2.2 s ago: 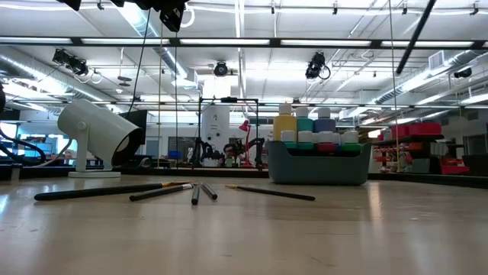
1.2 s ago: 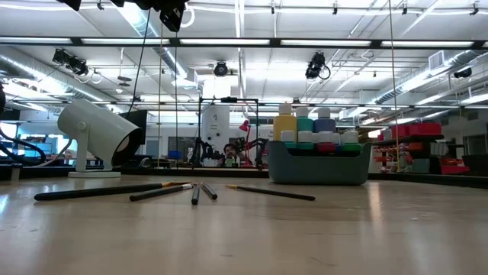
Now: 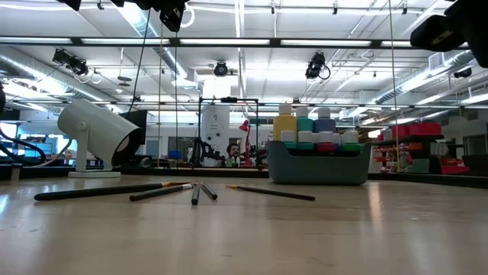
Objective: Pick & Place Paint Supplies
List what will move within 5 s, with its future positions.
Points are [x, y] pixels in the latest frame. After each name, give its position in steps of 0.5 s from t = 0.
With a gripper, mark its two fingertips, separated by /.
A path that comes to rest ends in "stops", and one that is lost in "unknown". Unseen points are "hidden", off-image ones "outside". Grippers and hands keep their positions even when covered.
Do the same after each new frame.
blue plastic cup: hidden hidden hidden [482, 82] [392, 114] [335, 135] [325, 139] [316, 139] stops
flat black paintbrush: hidden hidden hidden [474, 53] [377, 94] [316, 121] [308, 127] [300, 128] stops
robot's left gripper: outside outside outside outside outside outside outside outside [199, 26]/[197, 18] [95, 91]/[87, 83] outside
robot's right gripper: outside outside outside [455, 60]/[454, 61] [342, 94]/[342, 94] [306, 112]/[306, 112] [305, 115]/[302, 116] [290, 106]/[285, 108] [306, 63]/[302, 68] [270, 2]/[266, 10] [249, 32]/[247, 42]

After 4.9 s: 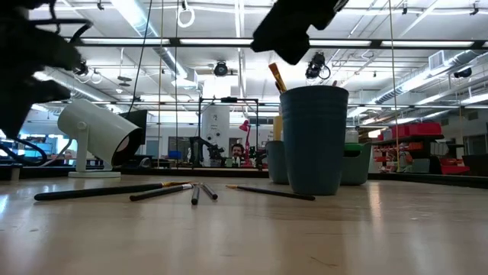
thin black paintbrush: hidden hidden hidden hidden [11, 159] [91, 139] [112, 131] [113, 127] [114, 124] [125, 121] [179, 68]
robot's left gripper: [9, 135]/outside outside outside outside outside [90, 75]/[90, 75] [94, 71]/[94, 71] [95, 70]/[94, 70] [109, 57]/[109, 57] [110, 55]/[110, 55] [144, 24]/[143, 24]
robot's right gripper: [258, 39]/[255, 48] outside/[224, 4] [229, 10]/[227, 21] [231, 15]/[228, 25] [223, 13]/[222, 22] outside/[214, 7] [178, 24]/[182, 45] [116, 57]/[125, 79] [103, 51]/[113, 74] [112, 72]/[113, 74] [138, 36]/[139, 37]

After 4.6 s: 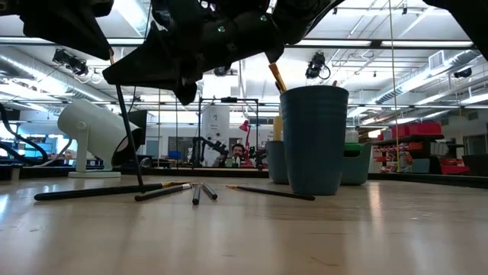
thin black paintbrush: [127, 121] [192, 55] [255, 23] [294, 57] [302, 106] [303, 123] [304, 134] stops
wide black paintbrush: [111, 190] [111, 190] [111, 190] [111, 190] [112, 190] [114, 191] [117, 191] [115, 186] [131, 140] [160, 70] [165, 21]
black paintbrush with gold ferrule: [163, 190] [163, 190] [163, 190] [163, 190] [163, 190] [165, 190] [169, 190] [174, 189] stops
black paintbrush with silver ferrule: [165, 192] [165, 192] [164, 192] [164, 192] [164, 192] [165, 192] [170, 192] [176, 192] stops
robot's left gripper: [111, 55]/[110, 55] [152, 4]/[151, 4] outside [160, 37]/[160, 36] [170, 90]/[170, 89] [182, 158]/[186, 155] [180, 184]/[186, 184] [182, 184]/[183, 184] [200, 123]/[200, 123] [212, 40]/[212, 40] outside
robot's right gripper: [112, 72]/[112, 73] [156, 23]/[157, 24] outside [288, 38]/[289, 39] [291, 43]/[292, 48] [291, 41]/[293, 50] [291, 41]/[293, 50] [291, 41]/[293, 50] [286, 12]/[287, 25] outside/[253, 14] outside/[228, 4]

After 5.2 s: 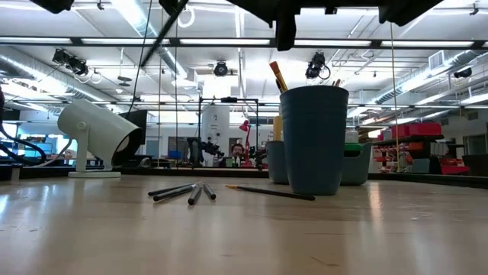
wide black paintbrush: [172, 20] [175, 17] [175, 18] [192, 28] [233, 22] [295, 19] [306, 73] [307, 121] [304, 124] stops
robot's left gripper: outside outside outside outside outside outside outside outside outside outside [201, 68]/[203, 63]
robot's right gripper: outside outside outside outside outside outside [291, 25]/[291, 26] [297, 68]/[297, 72] [287, 31]/[287, 43] outside outside

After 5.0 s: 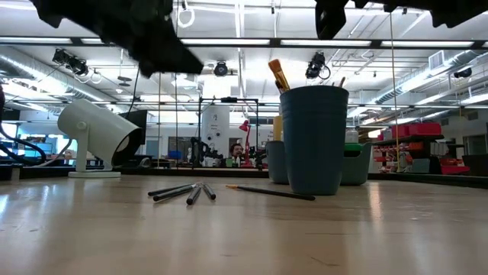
black paintbrush with gold ferrule: [174, 189] [174, 189] [174, 189] [171, 186] [160, 185] [159, 184] [201, 184] [207, 187] [214, 188] [218, 188] hidden
black paintbrush with silver ferrule: [176, 192] [176, 192] [176, 192] [177, 192] [177, 192] [176, 192] [172, 193] [170, 193] [171, 194] [140, 193] [120, 192]
black paintbrush with silver ferrule: [194, 194] [194, 194] [194, 194] [194, 194] [194, 194] [194, 194] [195, 194] [195, 194] [182, 194] [177, 193] [174, 193]
fine-tipped black paintbrush: [271, 192] [271, 192] [271, 192] [271, 192] [271, 192] [272, 192] [282, 192] stops
robot's left gripper: [201, 68]/[203, 63] [199, 138]/[208, 135] [196, 180]/[205, 179] [195, 185]/[200, 185] [198, 179]/[199, 179] [232, 75]/[232, 74] [224, 119]/[225, 116] [217, 178]/[213, 174] [200, 190]/[191, 188] [195, 193]/[192, 193] [205, 147]/[204, 147]

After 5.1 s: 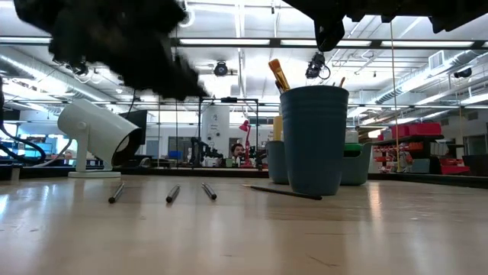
black paintbrush with gold ferrule: hidden hidden hidden hidden hidden hidden [330, 72] [334, 112] [335, 122] hidden hidden
robot's left gripper: [207, 104]/[206, 104] outside outside outside outside outside outside [214, 23]/[212, 18] [154, 112]/[146, 109] [134, 137]/[111, 137] [128, 189]/[102, 194]
robot's right gripper: outside outside outside outside outside outside [320, 46]/[319, 47] [316, 61]/[314, 67] [299, 2]/[297, 13] outside/[298, 8] outside/[298, 8]

